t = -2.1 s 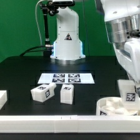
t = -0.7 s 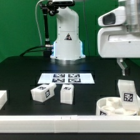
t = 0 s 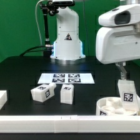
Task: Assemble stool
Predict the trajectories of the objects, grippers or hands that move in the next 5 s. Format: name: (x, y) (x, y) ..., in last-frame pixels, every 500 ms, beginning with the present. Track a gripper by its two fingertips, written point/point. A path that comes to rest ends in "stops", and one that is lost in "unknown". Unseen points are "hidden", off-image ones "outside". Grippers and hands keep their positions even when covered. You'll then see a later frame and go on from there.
white stool leg with tags: (128, 96) (128, 96) (128, 96) (129, 96) (129, 97) (130, 96) (131, 96) (132, 96) (131, 97) (131, 97) (132, 98)
gripper: (129, 79)/outside (131, 82)/outside (135, 89)/outside (133, 93)/(132, 84) (132, 91)/(132, 86) (129, 90)/(135, 86) (127, 89)/(139, 87) (126, 89)/outside (124, 89)/(139, 89) (126, 88)/(138, 90) (129, 87)/(138, 90)

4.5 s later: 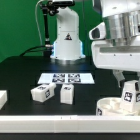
round white stool seat: (118, 110) (117, 110) (117, 110) (117, 108) (116, 106) (116, 107) stops
gripper: (126, 88)/(138, 90) (129, 87)/(138, 90) (130, 88)/(133, 92) (135, 88)/(132, 92) (136, 87)/(129, 91) (139, 85)/(127, 92) (119, 77)/(117, 80) (117, 78)/(115, 81) (103, 80)/(108, 83) (92, 83)/(102, 83) (82, 86)/(105, 85)

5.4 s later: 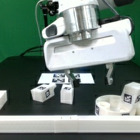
white stool leg with tags: (67, 94) (67, 94) (67, 94) (67, 94) (67, 94) (67, 94) (67, 94) (66, 94) (71, 85) (76, 75) (77, 77)
gripper: (79, 87)/(105, 84) (71, 91)/(97, 90) (58, 89)/(84, 89) (56, 88)/(79, 88) (56, 88)/(79, 88) (56, 94)/(77, 95) (55, 98)/(76, 99) (61, 99)/(71, 100) (63, 92)/(74, 92) (72, 77)/(85, 77) (69, 86)/(82, 84)

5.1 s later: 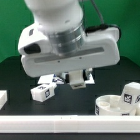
white stool leg with tags: (131, 98) (131, 98) (131, 98) (131, 98) (131, 98) (131, 98) (131, 98) (131, 97) (129, 97) (128, 98) (128, 98)
white stool leg with tags: (77, 78) (79, 81) (82, 84) (93, 84) (103, 83) (105, 84) (107, 85) (107, 89) (106, 91) stops
gripper: (70, 82)/(83, 80) (71, 80)/(86, 78) (79, 73)/(94, 73) (87, 73)/(102, 73) (97, 73)/(111, 73) (106, 74)/(119, 75) (103, 75)/(116, 76) (104, 79)/(116, 79) (103, 82)/(116, 82) (97, 82)/(118, 82) (95, 71)/(120, 71)

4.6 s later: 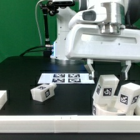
round white stool seat: (113, 107) (113, 107) (113, 107) (113, 107) (113, 107) (113, 107) (113, 107) (113, 107) (113, 107) (113, 107) (110, 108)
white stool leg with tags: (105, 91) (105, 91) (105, 91) (105, 91) (105, 91) (105, 91) (105, 91) (105, 91) (105, 91) (105, 91) (102, 92)
gripper: (96, 80)/(120, 81) (93, 67)/(119, 67) (92, 68)/(118, 68) (96, 69)/(121, 66) (98, 71)/(121, 67) (98, 73)/(115, 66) (106, 79)/(109, 70) (110, 85)/(102, 74) (106, 84)/(98, 76) (104, 83)/(99, 77) (95, 82)/(98, 78)

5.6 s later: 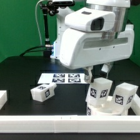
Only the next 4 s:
round white stool seat: (107, 108) (111, 108) (114, 108) (117, 108) stops
white stool leg with tags: (123, 98) (126, 98) (129, 98) (133, 98) stops
white stool leg with tags: (99, 93) (101, 93) (103, 93) (105, 93) stops
gripper: (91, 81)/(101, 79) (90, 81)/(103, 80) (94, 80)/(108, 82) (105, 80)/(116, 83) (109, 80)/(115, 84) (110, 79)/(115, 84) (105, 72)/(123, 77) (103, 74)/(130, 78) (104, 76)/(132, 77)

